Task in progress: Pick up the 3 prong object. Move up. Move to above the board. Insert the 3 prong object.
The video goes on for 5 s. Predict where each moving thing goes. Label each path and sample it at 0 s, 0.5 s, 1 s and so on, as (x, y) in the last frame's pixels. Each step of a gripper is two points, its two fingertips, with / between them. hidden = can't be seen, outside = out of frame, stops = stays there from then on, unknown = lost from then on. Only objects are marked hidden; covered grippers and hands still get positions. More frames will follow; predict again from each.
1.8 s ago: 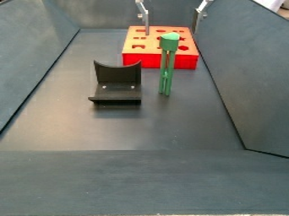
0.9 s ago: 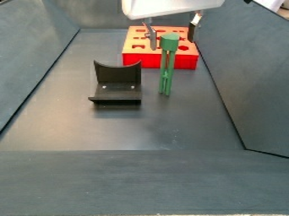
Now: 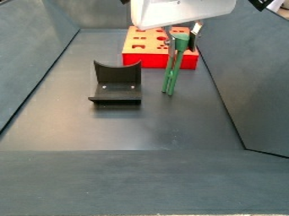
green three-prong object: (175, 62) (174, 61) (176, 61) (178, 50) (184, 31) (191, 9) (178, 1) (163, 0) hidden hidden hidden
gripper: (174, 54)/(189, 51) (173, 53)/(188, 49) (175, 54)/(189, 50) (175, 46)/(190, 43) (183, 22)/(199, 18) outside outside outside outside outside outside

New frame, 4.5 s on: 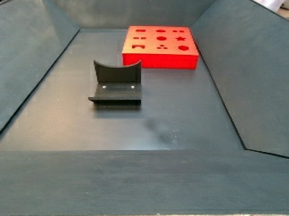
green three-prong object: hidden hidden hidden (156, 0) (157, 0) (156, 0) (155, 3) (156, 7) (156, 13) (163, 9) (167, 8)
gripper: outside outside outside outside outside outside outside outside (154, 1)/outside outside outside

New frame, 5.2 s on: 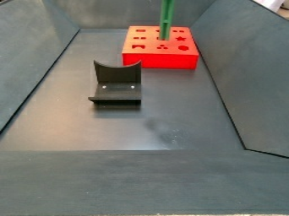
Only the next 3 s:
green three-prong object: (168, 8) (163, 11) (164, 13) (165, 15) (166, 18) (166, 23) (165, 33)
gripper: outside outside (165, 2)/outside (165, 4)/(172, 0) (166, 7)/(173, 2) (167, 9)/(174, 5) (165, 25)/(171, 20)

